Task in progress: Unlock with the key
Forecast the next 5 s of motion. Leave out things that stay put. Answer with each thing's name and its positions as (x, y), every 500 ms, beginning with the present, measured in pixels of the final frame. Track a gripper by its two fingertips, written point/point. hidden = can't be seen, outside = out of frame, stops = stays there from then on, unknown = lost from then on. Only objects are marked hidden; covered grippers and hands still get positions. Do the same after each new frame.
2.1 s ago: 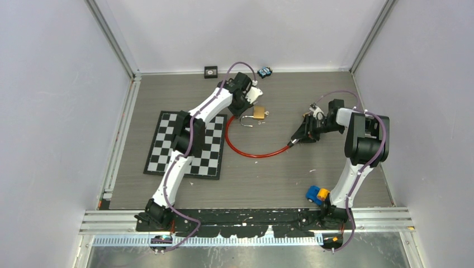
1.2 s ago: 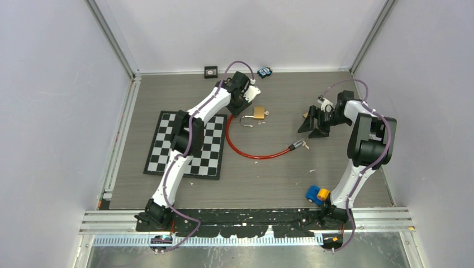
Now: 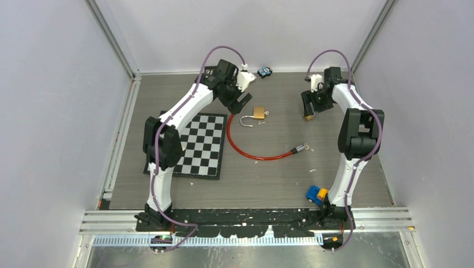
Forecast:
small brass padlock: (308, 116) (310, 117) (310, 117) (310, 117) hidden hidden hidden (245, 174) stops
robot's left gripper: (229, 98)/(240, 111) (228, 104)/(239, 117) (227, 103)/(238, 117) (222, 104)/(233, 118) (201, 105)/(215, 122) (176, 108)/(194, 122) (167, 104)/(188, 118) (164, 103)/(185, 116) (166, 106)/(188, 119) stops
robot's right gripper: (305, 116)/(317, 112) (303, 118)/(313, 113) (303, 121)/(311, 117) (303, 119)/(308, 117) (291, 125)/(295, 121) (247, 168)/(249, 161) (244, 178)/(246, 171) (243, 181)/(247, 168) (251, 130)/(260, 123) (256, 125)/(262, 121) (257, 123)/(260, 121)

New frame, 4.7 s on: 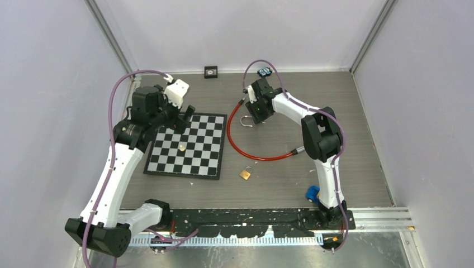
small silver key: (261, 123) (261, 123) (255, 122) (248, 120) (242, 119) (241, 120) hidden (242, 118) stops
robot's left gripper: (168, 105)/(189, 119) (168, 106)/(190, 119) (169, 107)/(190, 120) (183, 109)/(201, 124) (230, 115)/(236, 134) (242, 114)/(246, 127) (245, 117)/(246, 121) (246, 121)/(246, 122) (241, 111)/(247, 127) (246, 117)/(248, 122) (248, 118)/(248, 119)
robot's right gripper: (256, 123)/(262, 119) (257, 123)/(260, 121) (259, 122)/(259, 121) (256, 117)/(256, 117) (244, 117)/(244, 117) (243, 120)/(243, 120) (243, 119)/(243, 119) (244, 117)/(244, 117) stops

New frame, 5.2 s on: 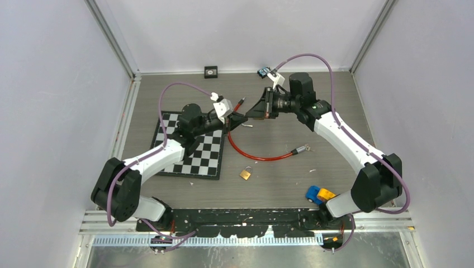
small silver key: (246, 117) (247, 119) (248, 122) (248, 128) (247, 140) (245, 149) (244, 151) (244, 153) (244, 153) hidden hidden
robot's left gripper: (248, 117)/(248, 118) (248, 121)/(248, 121) (246, 123)/(246, 124) (246, 128)/(246, 128) (244, 142)/(244, 142) (243, 150)/(243, 150) stops
robot's right gripper: (247, 115)/(247, 115) (249, 118)/(249, 118) (252, 119)/(252, 119) (253, 119)/(255, 119) (253, 132)/(256, 127) (247, 151)/(248, 145) (246, 152)/(247, 146) stops

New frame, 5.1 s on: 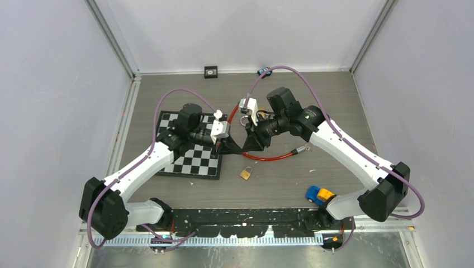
small silver key: hidden hidden hidden hidden hidden (276, 136) (282, 128) stops
robot's left gripper: (243, 152)/(243, 152) (243, 152)/(243, 152) (243, 152)/(243, 152) (243, 152)/(243, 152) (243, 147)/(242, 156) (244, 139)/(244, 157) (255, 161)/(256, 170) (252, 161)/(252, 168) (249, 161)/(249, 168) (235, 161)/(235, 171) (239, 158)/(240, 176)
robot's right gripper: (243, 150)/(244, 146) (243, 150)/(244, 147) (244, 151)/(244, 148) (244, 150)/(244, 150) (247, 149)/(247, 149) (276, 133)/(276, 133) (286, 127)/(286, 127) stops

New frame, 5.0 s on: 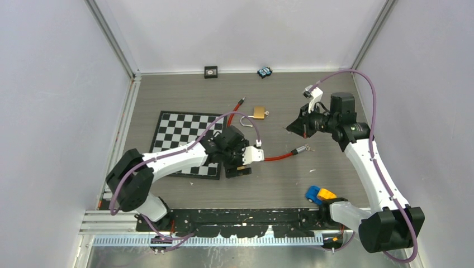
small silver key: (284, 129) (284, 129) (284, 129) (284, 130) (275, 137) (259, 149) (252, 156) (254, 156) (256, 156) hidden hidden
robot's left gripper: (239, 157)/(240, 175) (237, 162)/(241, 178) (239, 163)/(242, 174) (240, 166)/(241, 173) (241, 158)/(240, 166) (239, 164)/(235, 172) (238, 163)/(234, 172) (238, 153)/(236, 162) (238, 163)/(235, 170) (237, 168)/(233, 175) (236, 170)/(232, 176)
robot's right gripper: (288, 127)/(288, 127) (288, 128)/(288, 128) (288, 128)/(288, 128) (287, 129)/(287, 129) (282, 130)/(282, 130) (261, 148)/(261, 148) (253, 153)/(253, 153) (254, 153)/(254, 153) (254, 156)/(254, 156) (245, 167)/(245, 167) (243, 169)/(243, 169)

